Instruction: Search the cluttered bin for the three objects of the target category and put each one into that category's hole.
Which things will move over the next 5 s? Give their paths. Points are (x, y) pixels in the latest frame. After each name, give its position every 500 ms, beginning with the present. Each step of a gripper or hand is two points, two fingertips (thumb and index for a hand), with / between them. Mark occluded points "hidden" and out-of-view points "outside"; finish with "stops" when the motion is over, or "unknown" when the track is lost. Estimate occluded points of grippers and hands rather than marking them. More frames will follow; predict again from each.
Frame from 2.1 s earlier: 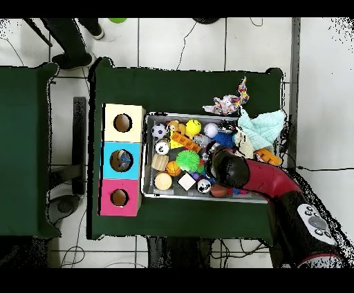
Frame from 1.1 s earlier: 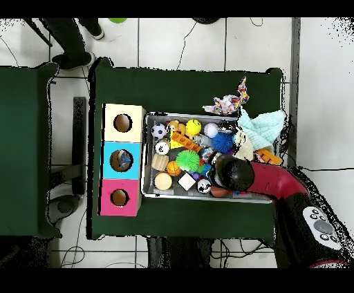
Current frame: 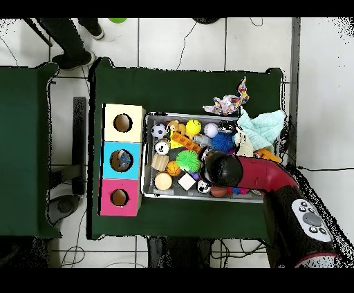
gripper: (213, 156)/(213, 156) (208, 155)/(217, 160) (204, 159)/(213, 163) (201, 162)/(210, 165) (203, 161)/(212, 165) (208, 160)/(217, 163) (211, 160)/(220, 164) (207, 164)/(216, 168) (205, 160)/(214, 164) (206, 159)/(215, 163) (207, 158)/(216, 162)

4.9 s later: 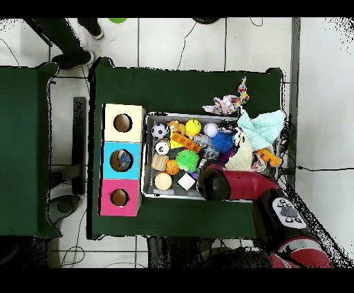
gray toy animal: (211, 154) (212, 154) (213, 153) (214, 153) (215, 153) (216, 152) (218, 151) (208, 154) stops
green plastic bowl: hidden hidden hidden hidden hidden (0, 72) (1, 92) (1, 92) hidden (1, 92) (1, 92)
pink plastic bowl: hidden hidden hidden hidden hidden hidden hidden hidden (2, 104) (2, 162) hidden
human hand: outside outside outside outside outside (1, 62)/(5, 66) (1, 77)/(12, 88) outside (12, 98)/(18, 110) (9, 152)/(17, 162) outside
gripper: (207, 158)/(216, 162) (208, 157)/(217, 161) (211, 160)/(216, 162) (215, 160)/(215, 160) (216, 159)/(216, 159) (216, 159)/(216, 159) (218, 161)/(218, 161) (221, 166)/(221, 166) (217, 163)/(217, 163) (210, 165)/(215, 168) (204, 163)/(213, 167)

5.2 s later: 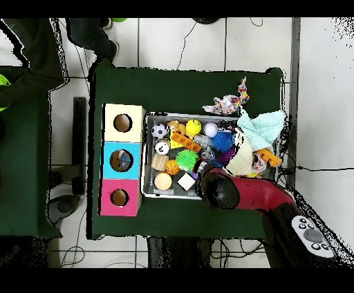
gripper: (203, 161)/(212, 165) (204, 153)/(213, 157) (200, 147)/(209, 150) (197, 158)/(206, 160) (202, 161)/(212, 162) (204, 157)/(213, 157) (199, 154)/(210, 154) (203, 152)/(213, 152) (208, 148)/(219, 147) (204, 145)/(215, 145) (206, 149)/(216, 148)

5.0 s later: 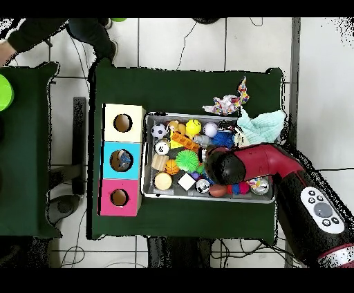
green plastic bowl: (1, 92) (1, 92) (3, 103) (2, 100) stops
human hand: (0, 60)/(0, 69) (0, 65)/(0, 76) (0, 94)/(10, 102) outside outside outside outside outside outside outside outside
gripper: (205, 148)/(215, 147) (207, 150)/(217, 148) (206, 150)/(216, 148) (203, 153)/(213, 152) (201, 156)/(211, 154) (204, 152)/(214, 150) (206, 151)/(214, 149) (208, 148)/(213, 147) (207, 149)/(213, 148) (214, 141)/(220, 141) (207, 130)/(214, 130)

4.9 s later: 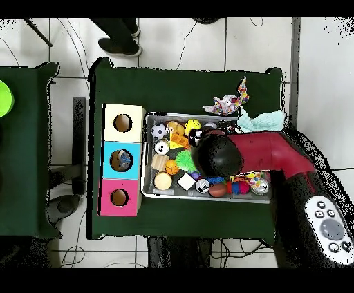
gripper: (209, 130)/(215, 131) (164, 133)/(171, 132) (133, 149)/(139, 147) (127, 153)/(133, 151) (128, 156)/(134, 155) (127, 159)/(133, 159) (126, 160)/(132, 160) (123, 161)/(129, 161) (118, 162)/(124, 162) (118, 161)/(123, 160) (123, 157)/(128, 158)

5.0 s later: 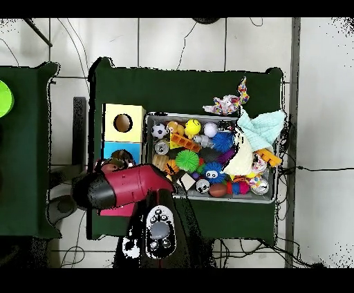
gripper: (123, 157)/(128, 158) (125, 156)/(128, 156) (125, 156)/(128, 156) (124, 155)/(127, 155) (117, 147)/(120, 147) (116, 142)/(119, 142) (117, 142)/(120, 142) (118, 142)/(121, 142) (121, 143)/(124, 143) stops

